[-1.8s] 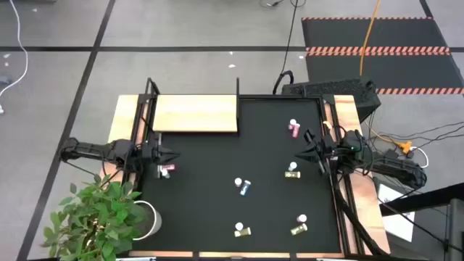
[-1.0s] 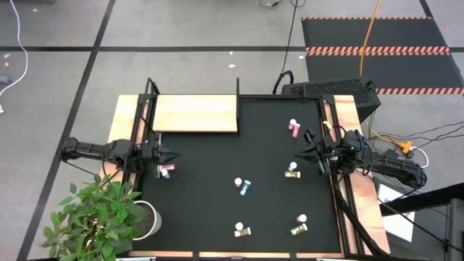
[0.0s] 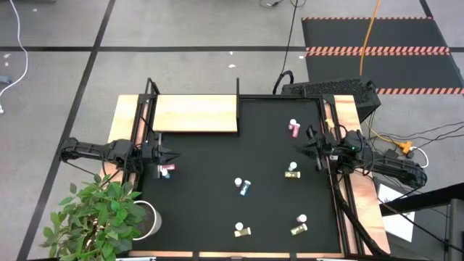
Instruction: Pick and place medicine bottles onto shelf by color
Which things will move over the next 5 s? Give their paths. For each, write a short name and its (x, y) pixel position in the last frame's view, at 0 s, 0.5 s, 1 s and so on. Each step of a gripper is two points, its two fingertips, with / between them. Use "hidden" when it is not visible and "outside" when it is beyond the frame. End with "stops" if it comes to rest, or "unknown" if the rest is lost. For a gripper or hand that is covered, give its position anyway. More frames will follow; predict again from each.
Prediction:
left gripper: (181, 153)/(181, 154) (176, 146)/(176, 148) (172, 140)/(172, 141) (167, 133)/(168, 135) (188, 121)/(188, 123) (208, 109)/(209, 111) (212, 98)/(214, 102) (205, 87)/(209, 95) (200, 82)/(206, 91) stops
right gripper: (294, 146)/(295, 151) (295, 139)/(295, 145) (295, 131)/(295, 138) (296, 124)/(294, 132) (295, 121)/(293, 128) (293, 117)/(291, 124) (293, 116)/(289, 123) (293, 117)/(288, 123) (294, 118)/(287, 123) (295, 119)/(288, 122) (294, 114)/(288, 117)

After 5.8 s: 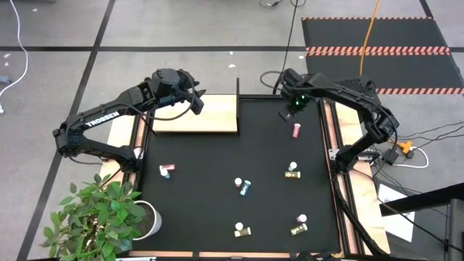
pink bottle with white cap: hidden hidden hidden (223, 90) (223, 92) (223, 93) (225, 78) (230, 68) (236, 69) (239, 72) (241, 74)
left gripper: (200, 83)/(206, 90) (206, 84)/(211, 93) (212, 86)/(215, 96) (218, 87)/(220, 99) (222, 87)/(226, 98) (224, 91)/(226, 97) (226, 77)/(229, 82) (231, 69)/(234, 74) (238, 71)/(241, 76) stops
right gripper: (294, 106)/(288, 109) (271, 98)/(266, 102) (248, 90)/(244, 95) (230, 84)/(227, 91) (231, 87)/(227, 94) (231, 87)/(227, 95) (243, 74)/(239, 85) (247, 68)/(243, 80) (241, 73)/(237, 82) (240, 75)/(237, 83) (241, 77)/(238, 84)

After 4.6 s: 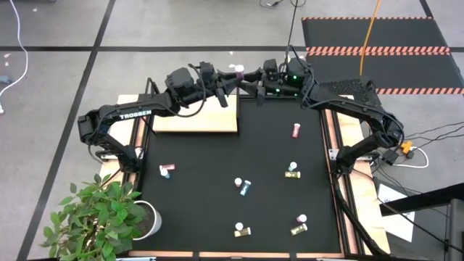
pink bottle with white cap: (240, 73) (241, 74) (241, 77) (240, 85) (240, 86) (240, 88) (239, 88) (239, 87) (225, 70) (227, 86) (226, 97)
left gripper: (240, 74)/(241, 79) (238, 71)/(241, 79) (236, 70)/(241, 80) (236, 77)/(240, 89) (237, 78)/(241, 88) (239, 79)/(241, 88) (239, 80)/(241, 88) (237, 79)/(241, 86) (224, 63)/(228, 69) (225, 80)/(228, 86) (223, 91)/(226, 97)
right gripper: (240, 75)/(237, 83) (241, 77)/(238, 84) (242, 80)/(239, 86) (243, 86)/(239, 93) (243, 87)/(239, 94) (242, 88)/(239, 95) (242, 88)/(239, 96) (243, 87)/(239, 96) (268, 76)/(262, 86) (280, 80)/(274, 91) (281, 81)/(275, 91)

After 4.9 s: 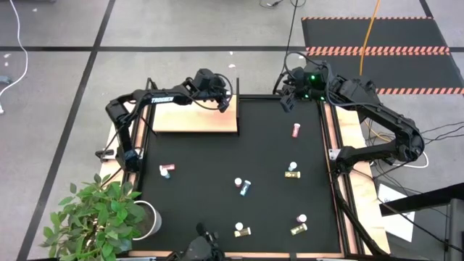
teal bottle with white cap: (292, 167) (292, 167) (292, 167) (292, 167) (292, 167) (292, 167) (292, 167) (292, 166) (292, 165) (286, 162) (268, 152)
left gripper: (223, 91)/(226, 96) (223, 93)/(226, 99) (223, 93)/(226, 99) (220, 84)/(226, 94) (215, 79)/(223, 90) (216, 91)/(223, 102) (220, 102)/(227, 115) (224, 113)/(230, 127) (227, 122)/(232, 137) (230, 116)/(236, 133) (240, 124)/(243, 141)
right gripper: (281, 81)/(275, 91) (281, 80)/(275, 91) (281, 80)/(275, 90) (287, 83)/(280, 90) (295, 100)/(288, 107) (297, 129)/(291, 137) (296, 146)/(291, 157) (294, 160)/(291, 173) (292, 162)/(289, 170) (286, 160)/(283, 166) (268, 149)/(265, 155)

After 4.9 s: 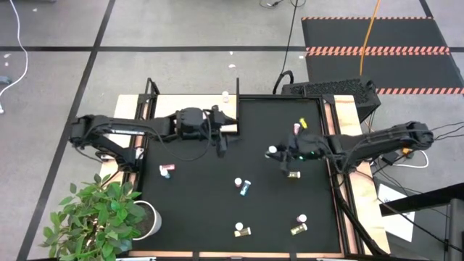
teal bottle with white cap: (271, 152) (254, 153) (255, 149) (256, 148) (257, 148) (256, 140) (256, 133) stops
left gripper: (239, 121)/(241, 138) (246, 135)/(249, 149) (253, 144)/(251, 153) (252, 141)/(250, 148) (251, 138)/(249, 144) (248, 126)/(248, 137) (251, 124)/(251, 138) (256, 125)/(255, 138) (259, 128)/(257, 140) (258, 131)/(257, 139) (258, 128)/(257, 134)
right gripper: (271, 149)/(268, 155) (255, 149)/(252, 157) (256, 146)/(254, 154) (257, 146)/(255, 153) (258, 145)/(256, 152) (256, 138)/(254, 145) (255, 131)/(254, 138) (255, 132)/(253, 139) (254, 134)/(252, 141) (254, 134)/(252, 141) (256, 128)/(255, 139)

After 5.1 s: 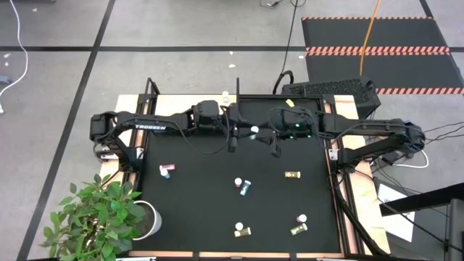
teal bottle with white cap: (254, 133) (255, 125) (255, 118) (255, 120) (255, 121) (255, 124) (254, 130) (252, 137) stops
left gripper: (257, 127)/(257, 133) (257, 119)/(256, 125) (256, 113)/(256, 119) (256, 113)/(257, 122) (255, 114)/(257, 124) (255, 118)/(256, 128) (254, 124)/(254, 134) (253, 131)/(252, 140) stops
right gripper: (257, 126)/(255, 139) (257, 122)/(254, 133) (257, 119)/(253, 128) (256, 121)/(253, 128) (256, 122)/(253, 129) (256, 126)/(253, 132) (256, 131)/(253, 138) (255, 138)/(252, 145) stops

